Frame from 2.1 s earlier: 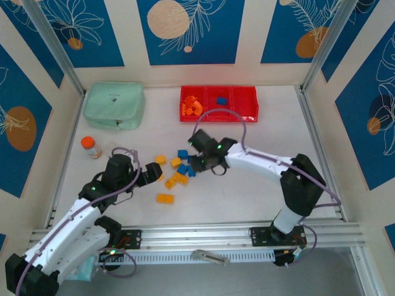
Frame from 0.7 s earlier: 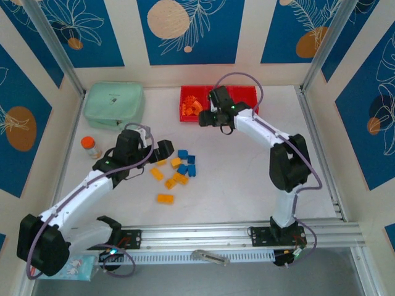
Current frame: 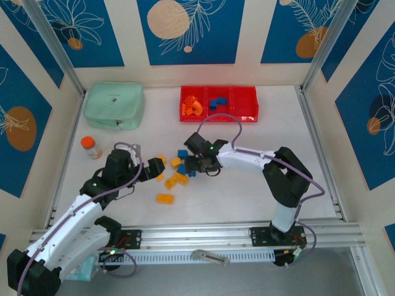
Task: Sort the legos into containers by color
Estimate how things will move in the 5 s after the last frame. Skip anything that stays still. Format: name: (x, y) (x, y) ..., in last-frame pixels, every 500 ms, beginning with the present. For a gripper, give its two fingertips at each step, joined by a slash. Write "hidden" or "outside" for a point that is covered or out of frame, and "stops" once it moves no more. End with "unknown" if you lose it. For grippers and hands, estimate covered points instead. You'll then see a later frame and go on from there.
blue lego brick: (192, 171) hidden hidden hidden hidden hidden (214, 100) (214, 100) hidden hidden hidden
robot's left gripper: (145, 170)/(162, 164) (144, 170)/(161, 164) (145, 170)/(162, 164) (154, 160)/(171, 154) (162, 147)/(179, 141) (163, 144)/(179, 138) (153, 155)/(170, 150) (146, 162)/(163, 155) (146, 163)/(163, 157) (147, 163)/(164, 157) (158, 156)/(174, 150)
robot's right gripper: (191, 168)/(206, 166) (191, 172)/(201, 170) (196, 166)/(202, 165) (210, 123)/(216, 123) (212, 102)/(218, 102) (208, 107)/(220, 107) (194, 138)/(208, 136) (187, 156)/(202, 153) (192, 159)/(202, 157) (197, 153)/(203, 151) (212, 112)/(219, 112)

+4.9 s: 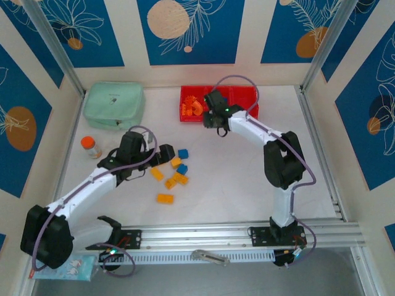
blue lego brick: (183, 154) (183, 154) (183, 154) (183, 154) hidden hidden hidden hidden (218, 104) hidden (218, 104)
robot's left gripper: (155, 159)/(172, 152) (161, 149)/(178, 143) (159, 148)/(176, 142) (149, 162)/(166, 156) (143, 165)/(160, 158) (143, 166)/(160, 159) (146, 165)/(163, 158) (158, 156)/(174, 149) (163, 148)/(179, 141) (155, 153)/(171, 148) (142, 168)/(159, 162)
robot's right gripper: (209, 121)/(216, 121) (213, 102)/(225, 101) (208, 117)/(222, 116) (191, 144)/(206, 141) (179, 152)/(194, 148) (180, 153)/(190, 150) (190, 138)/(199, 137) (214, 104)/(223, 104) (212, 101)/(226, 101) (199, 129)/(215, 128) (186, 167)/(202, 163)

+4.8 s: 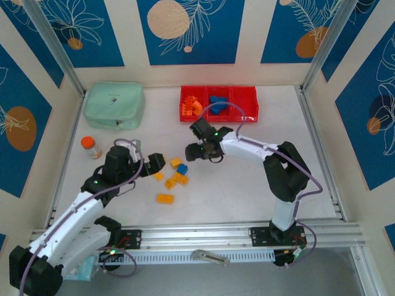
blue lego brick: (182, 169) hidden (183, 170) (185, 170) (187, 170) (187, 170) (187, 169) (191, 163) hidden hidden hidden
long yellow lego brick: (180, 178) (180, 178) (180, 178) (178, 190) (176, 202) stops
square yellow lego brick: (170, 183) (170, 183) (170, 183) (154, 189) (138, 195) stops
long yellow lego brick: (165, 199) (165, 199) (165, 199) (163, 206) (162, 213) stops
robot's left gripper: (146, 164)/(163, 158) (140, 169)/(157, 162) (140, 170)/(157, 163) (141, 170)/(158, 163) (142, 170)/(159, 163) (147, 167)/(163, 160) (146, 167)/(163, 160) (147, 166)/(164, 159) (156, 157)/(172, 150) (164, 146)/(180, 139) (165, 145)/(181, 138)
robot's right gripper: (192, 156)/(208, 153) (179, 172)/(194, 168) (176, 168)/(191, 165) (183, 168)/(191, 166) (190, 159)/(198, 158) (184, 164)/(199, 162) (186, 168)/(195, 166) (192, 161)/(198, 161) (209, 123)/(215, 122) (214, 103)/(224, 103) (214, 100)/(226, 100)

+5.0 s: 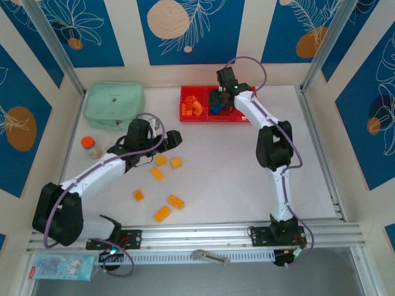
square yellow lego brick: (176, 163) (176, 163) hidden (176, 163) hidden hidden hidden (246, 98) hidden hidden (244, 102)
robot's left gripper: (165, 145)/(181, 138) (155, 149)/(171, 143) (138, 166)/(155, 159) (135, 170)/(153, 162) (137, 169)/(154, 161) (146, 163)/(163, 155) (164, 145)/(180, 139) (170, 139)/(186, 133) (166, 139)/(183, 134) (147, 157)/(165, 152) (134, 168)/(152, 161)
robot's right gripper: (214, 100)/(226, 100) (200, 126)/(215, 125) (172, 165)/(188, 160) (169, 164)/(182, 159) (175, 161)/(182, 158) (199, 133)/(208, 132) (234, 101)/(242, 103) (243, 94)/(254, 96) (229, 105)/(244, 107) (193, 140)/(209, 138) (165, 158)/(181, 152)

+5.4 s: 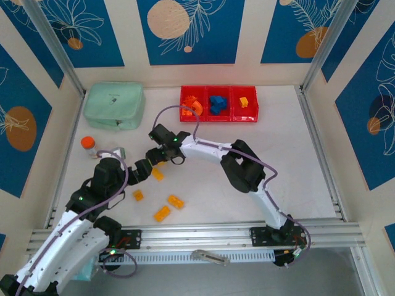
square yellow lego brick: (160, 160) (161, 160) (201, 133) (240, 107) (240, 109) (241, 111) stops
robot's left gripper: (129, 170)/(148, 163) (130, 171)/(149, 164) (140, 164)/(158, 158) (163, 149)/(181, 144) (166, 144)/(184, 140) (143, 158)/(163, 153) (121, 179)/(141, 171) (116, 185)/(136, 175) (116, 185)/(136, 175) (129, 177)/(149, 169) (158, 158)/(177, 153)
robot's right gripper: (153, 160)/(168, 153) (157, 159)/(165, 156) (187, 134)/(196, 133) (237, 103)/(246, 105) (238, 94)/(251, 97) (192, 135)/(207, 133) (162, 174)/(175, 166) (157, 177)/(167, 170) (160, 175)/(166, 170) (179, 153)/(186, 150) (236, 106)/(242, 106)

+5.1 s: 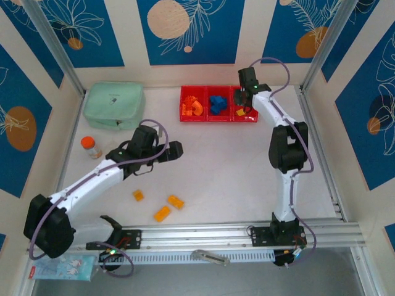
long yellow lego brick: (176, 202) (176, 202) (176, 202) (176, 202) (176, 201) (177, 201) hidden hidden hidden (248, 109) (248, 109)
robot's left gripper: (161, 154)/(180, 149) (161, 148)/(181, 145) (136, 168)/(156, 162) (122, 184)/(142, 176) (119, 188)/(140, 179) (120, 188)/(140, 179) (127, 182)/(148, 174) (153, 161)/(173, 156) (163, 150)/(183, 145) (151, 157)/(171, 153) (122, 181)/(142, 173)
robot's right gripper: (240, 100)/(246, 101) (233, 100)/(245, 101) (193, 153)/(207, 148) (174, 193)/(187, 183) (171, 203)/(183, 192) (176, 201)/(184, 194) (183, 183)/(188, 180) (228, 122)/(234, 122) (240, 97)/(252, 99) (212, 121)/(228, 120) (173, 194)/(186, 183)

